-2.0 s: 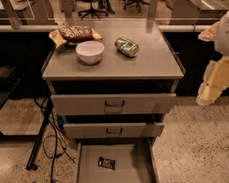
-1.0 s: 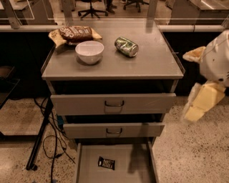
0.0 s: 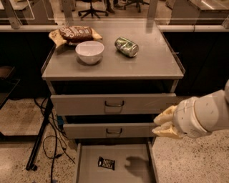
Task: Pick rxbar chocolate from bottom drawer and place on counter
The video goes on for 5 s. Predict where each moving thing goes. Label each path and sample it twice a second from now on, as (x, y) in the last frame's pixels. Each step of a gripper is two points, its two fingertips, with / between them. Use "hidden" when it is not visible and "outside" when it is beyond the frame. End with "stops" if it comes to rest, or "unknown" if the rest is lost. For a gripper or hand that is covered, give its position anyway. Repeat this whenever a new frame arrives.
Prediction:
robot gripper: (154, 121)/(152, 131) (154, 125)/(154, 128) (151, 127)/(151, 131) (145, 134)/(145, 137) (147, 127)/(142, 150) (151, 116)/(141, 160) (150, 115)/(138, 163) (143, 120)/(133, 163) (140, 127)/(130, 169) (137, 135)/(127, 175) (130, 149)/(121, 182)

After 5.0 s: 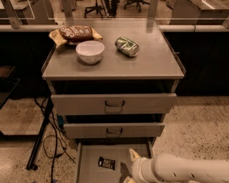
robot gripper: (130, 149)/(121, 182) (131, 151)/(121, 182) (131, 149)/(121, 182) (132, 147)/(121, 182) (133, 147)/(120, 182) (132, 143)/(118, 178) (131, 142)/(118, 178) (130, 139)/(119, 175) (124, 136)/(115, 174) (124, 137)/(115, 174) (123, 138)/(115, 176)

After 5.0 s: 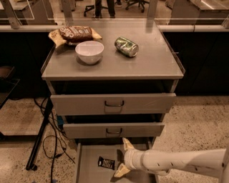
robot gripper: (123, 138)/(115, 176) (125, 140)/(116, 177) (126, 143)/(117, 179) (126, 144)/(118, 179) (124, 145)/(116, 179) (123, 147)/(114, 179) (122, 148)/(112, 179) (119, 150)/(109, 180) (115, 155)/(106, 182) (113, 157)/(106, 180) (109, 162)/(105, 174)

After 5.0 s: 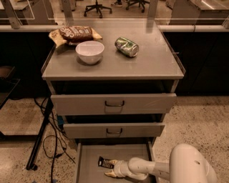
robot gripper: (109, 162)/(105, 174) (107, 166)/(106, 170) (108, 164)/(105, 172) (112, 157)/(105, 180) (115, 155)/(106, 182) (115, 152)/(105, 180) (114, 149)/(104, 177) (114, 149)/(104, 175) (113, 149)/(104, 173) (113, 149)/(104, 172) (112, 149)/(103, 172)

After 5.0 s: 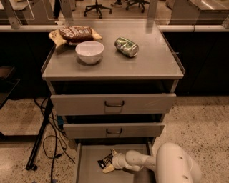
black rxbar chocolate bar: (107, 161) (107, 160) (106, 160) (105, 162) (104, 163) (110, 161) (115, 157) (118, 156) (121, 156) (122, 155) (124, 152)
robot gripper: (112, 149)/(103, 172) (109, 152)/(103, 167) (108, 155)/(103, 165) (107, 157)/(103, 167) (106, 158)/(103, 168) (112, 156)/(108, 164) (118, 152)/(115, 161) (120, 151)/(118, 158) (122, 149)/(121, 152) (122, 148)/(121, 151) (125, 145)/(124, 149)

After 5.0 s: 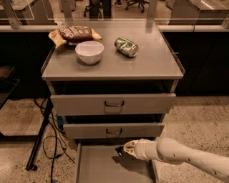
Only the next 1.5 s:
black rxbar chocolate bar: (124, 152) (131, 170) (137, 174) (137, 174)
robot gripper: (125, 145)/(124, 149) (130, 140)/(130, 144) (136, 137)/(135, 141) (137, 137)/(136, 141)

